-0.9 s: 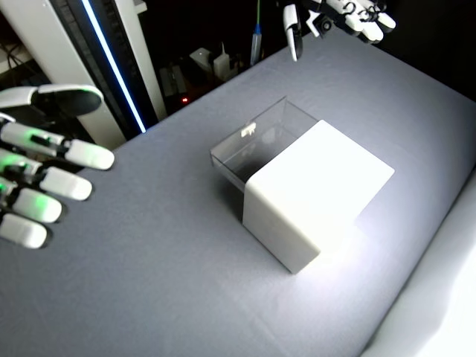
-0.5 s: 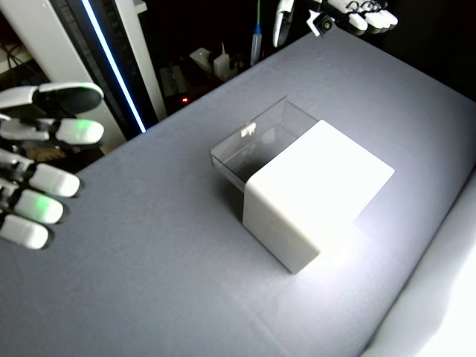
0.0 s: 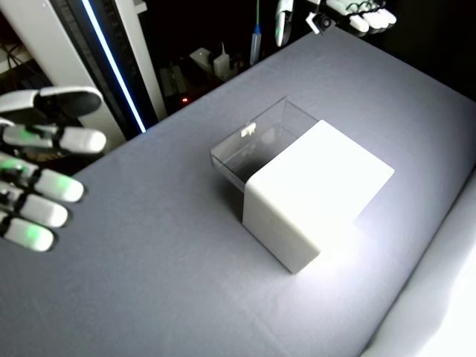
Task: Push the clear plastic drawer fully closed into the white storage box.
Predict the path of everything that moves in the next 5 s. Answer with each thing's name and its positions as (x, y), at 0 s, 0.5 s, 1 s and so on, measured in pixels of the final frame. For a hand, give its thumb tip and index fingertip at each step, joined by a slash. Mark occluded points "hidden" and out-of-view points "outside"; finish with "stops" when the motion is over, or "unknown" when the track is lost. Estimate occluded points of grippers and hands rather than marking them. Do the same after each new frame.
clear plastic drawer: (280, 161) (280, 161) (280, 161) (280, 161) (280, 161) (280, 161) (280, 161) (286, 165) (293, 170) (298, 174) (305, 179)
left robot hand: (100, 98)/(105, 141) (115, 91)/(141, 135) (137, 75)/(186, 103) (150, 50)/(219, 67) (159, 44)/(218, 58) (167, 54)/(230, 65) (182, 77)/(240, 88) (190, 92)/(245, 108) (195, 104)/(249, 126) (195, 106)/(252, 129) (197, 111)/(255, 136)

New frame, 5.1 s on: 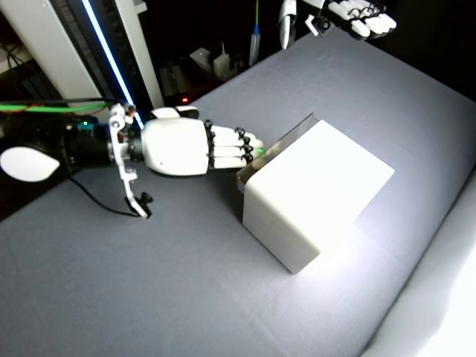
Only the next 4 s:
clear plastic drawer: (306, 181) (315, 187) stops
left robot hand: (198, 112)/(255, 138) (200, 124)/(257, 152) (197, 126)/(254, 155) (175, 124)/(233, 162) (133, 122)/(173, 172) (98, 124)/(116, 182) (83, 130)/(82, 191) (67, 136)/(47, 200) (58, 139)/(27, 205)
right robot hand: (285, 49)/(365, 38) (286, 49)/(367, 37) (287, 49)/(365, 38) (290, 50)/(366, 39) (291, 51)/(366, 40) (292, 51)/(366, 39) (292, 51)/(367, 35) (292, 51)/(368, 31) (292, 51)/(369, 28)

